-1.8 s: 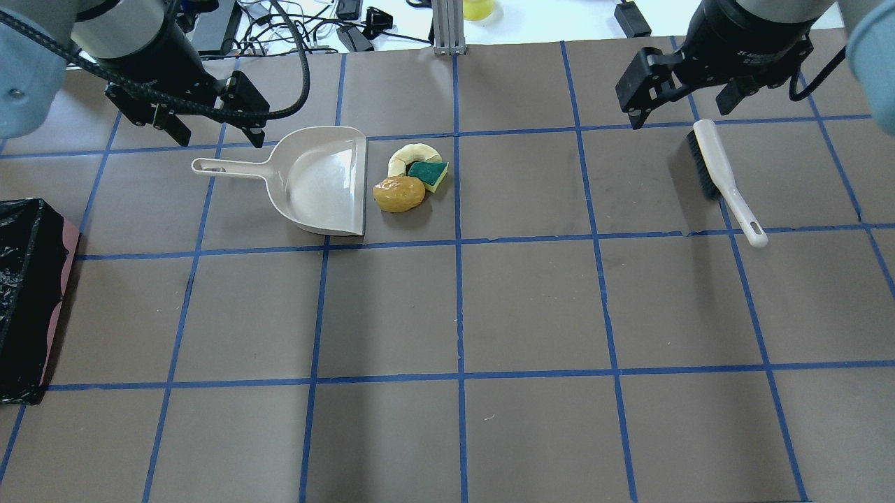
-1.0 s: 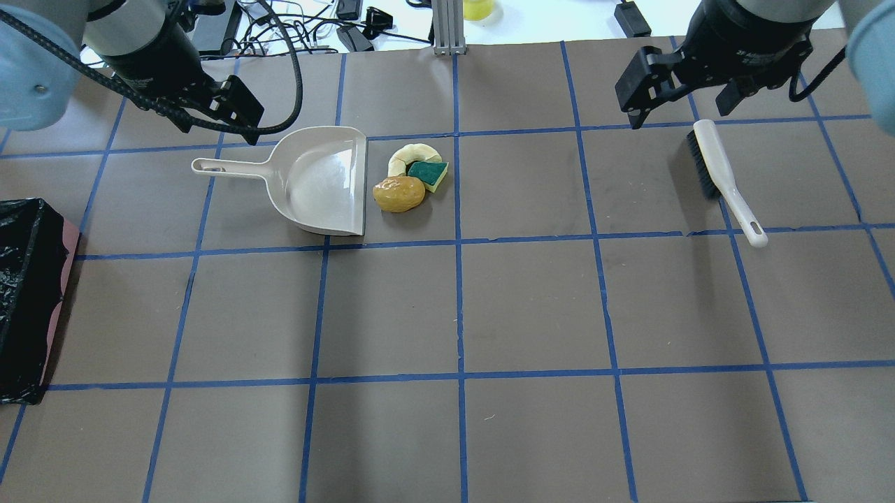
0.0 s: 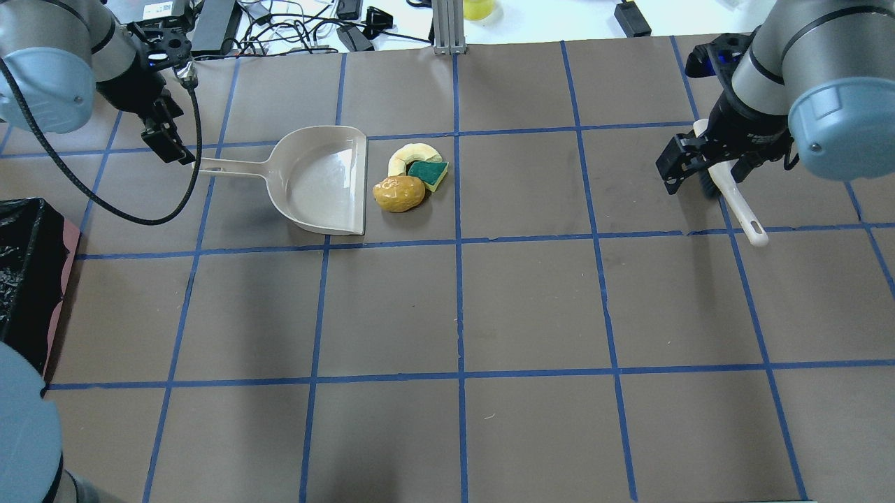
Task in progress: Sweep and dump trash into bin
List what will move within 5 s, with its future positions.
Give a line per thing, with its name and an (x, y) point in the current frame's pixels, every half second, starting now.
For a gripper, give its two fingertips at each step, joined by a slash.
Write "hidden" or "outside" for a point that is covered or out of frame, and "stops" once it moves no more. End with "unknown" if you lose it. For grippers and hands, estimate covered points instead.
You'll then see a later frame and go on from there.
white hand brush with black bristles: (723, 177) (723, 177) (723, 177) (723, 177) (723, 177) (724, 177) (726, 177) (700, 170) (623, 164) (521, 183) (453, 187)
robot's left gripper: (185, 122)/(188, 166) (200, 136)/(189, 177) (205, 149)/(198, 187) (215, 154)/(208, 191) (225, 157)/(219, 191) (227, 163)/(222, 190) (227, 172)/(225, 185) stops
robot's right gripper: (691, 186)/(749, 176) (719, 190)/(770, 179) (730, 207)/(779, 201) (733, 226)/(783, 221) (732, 232)/(777, 228) (737, 234)/(772, 230) (746, 234)/(761, 232) (733, 223)/(748, 221) (640, 221)/(657, 218) (525, 240)/(541, 239) (452, 246)/(467, 246)

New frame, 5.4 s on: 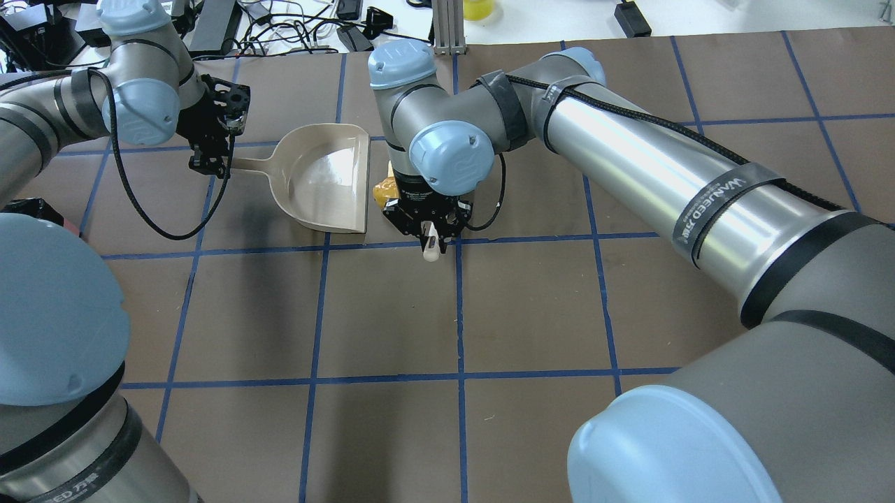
beige dustpan: (305, 176) (305, 176) (305, 176) (305, 176) (305, 176) (305, 176) (305, 176) (305, 176) (262, 174) (211, 173) (118, 184)
white hand brush with black bristles: (432, 189) (409, 192) (365, 208) (341, 212) (324, 216) (308, 220) (302, 222) (336, 191) (469, 165) (619, 141) (692, 143)
orange-brown potato: (399, 194) (383, 197) hidden hidden hidden hidden hidden hidden hidden (187, 200) hidden
pale yellow curved pastry: (408, 158) hidden hidden hidden hidden hidden hidden hidden hidden (225, 152) (142, 162)
robot's left gripper: (230, 166)/(227, 180) (230, 167)/(227, 181) (230, 168)/(228, 181) (231, 168)/(228, 181) (231, 168)/(228, 181) (231, 168)/(229, 181) (231, 167)/(228, 181) (232, 166)/(229, 180) (220, 160)/(217, 174) (146, 168)/(142, 183) (42, 169)/(35, 185)
robot's right gripper: (430, 249)/(445, 250) (399, 256)/(414, 257) (359, 269)/(374, 272) (328, 272)/(343, 275) (302, 268)/(316, 272) (283, 273)/(298, 278) (277, 279)/(292, 284) (323, 259)/(340, 263) (497, 213)/(514, 215) (648, 193)/(665, 193) (716, 196)/(732, 195)

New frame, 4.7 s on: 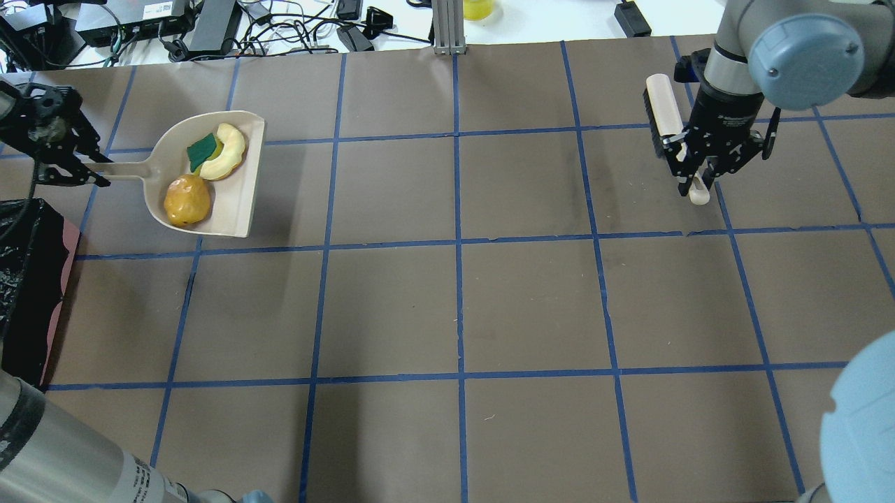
beige dustpan: (193, 172) (76, 191) (0, 203) hidden hidden hidden hidden hidden hidden hidden hidden
white hand brush with black bristles: (673, 133) (702, 148) (724, 168) (728, 185) (729, 190) stops
pale yellow curved pastry: (225, 152) (96, 167) (13, 176) hidden hidden hidden hidden hidden hidden hidden hidden
robot's left gripper: (115, 172)/(110, 187) outside outside outside outside outside outside outside outside outside outside
robot's right gripper: (682, 192)/(699, 192) (730, 199)/(746, 197) (745, 224)/(760, 223) (749, 245)/(764, 244) (747, 248)/(763, 248) (746, 251)/(761, 250) (742, 251)/(763, 250) (736, 242)/(770, 241) (746, 183)/(807, 179) (800, 110)/(880, 104) (702, 94)/(784, 90)

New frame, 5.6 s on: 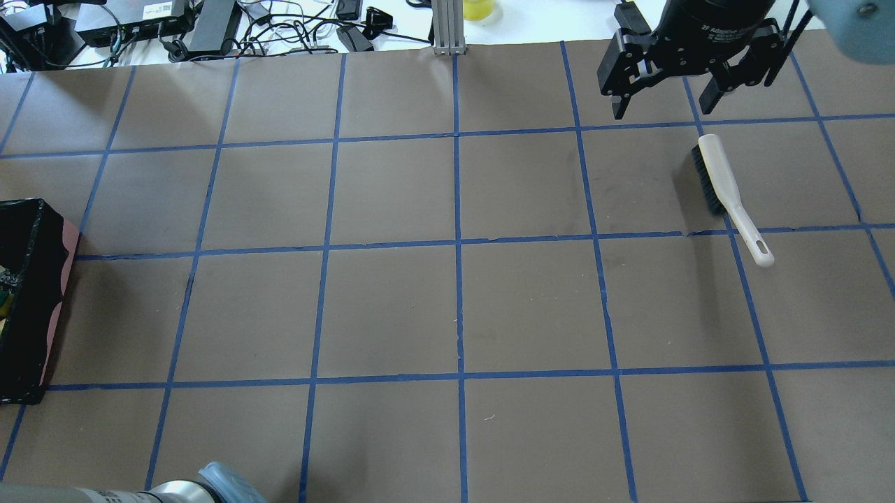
beige dustpan: hidden hidden (135, 175) (241, 158) (272, 159) (301, 161) (312, 169) stops
robot's left gripper: outside outside (39, 124)/(27, 143) (153, 140)/(146, 156) (197, 147)/(193, 161) (226, 154)/(222, 167) (240, 156)/(236, 169) (240, 159)/(236, 172) (238, 135)/(228, 172) (240, 117)/(241, 157) (232, 108)/(257, 146)

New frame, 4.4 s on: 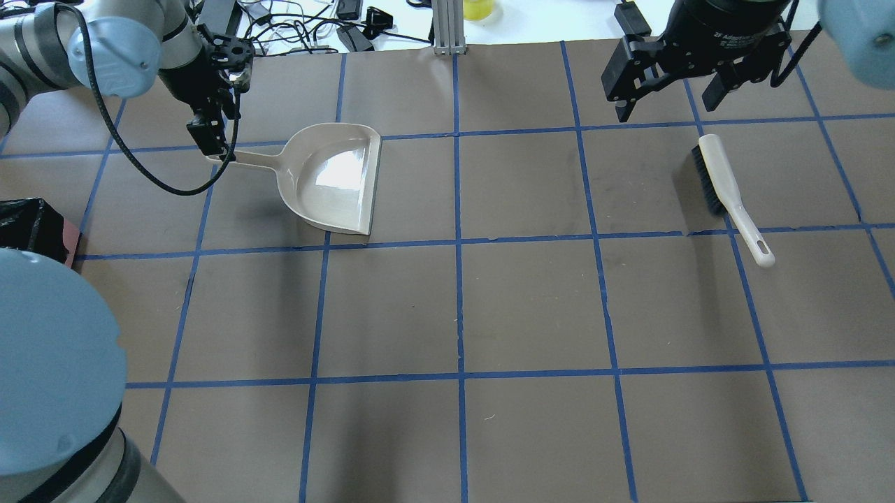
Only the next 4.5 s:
robot's left gripper: (239, 121)/(236, 160) (237, 107)/(256, 147) (208, 121)/(256, 148) (186, 130)/(250, 139) (177, 140)/(247, 142) (177, 153)/(248, 150) stops

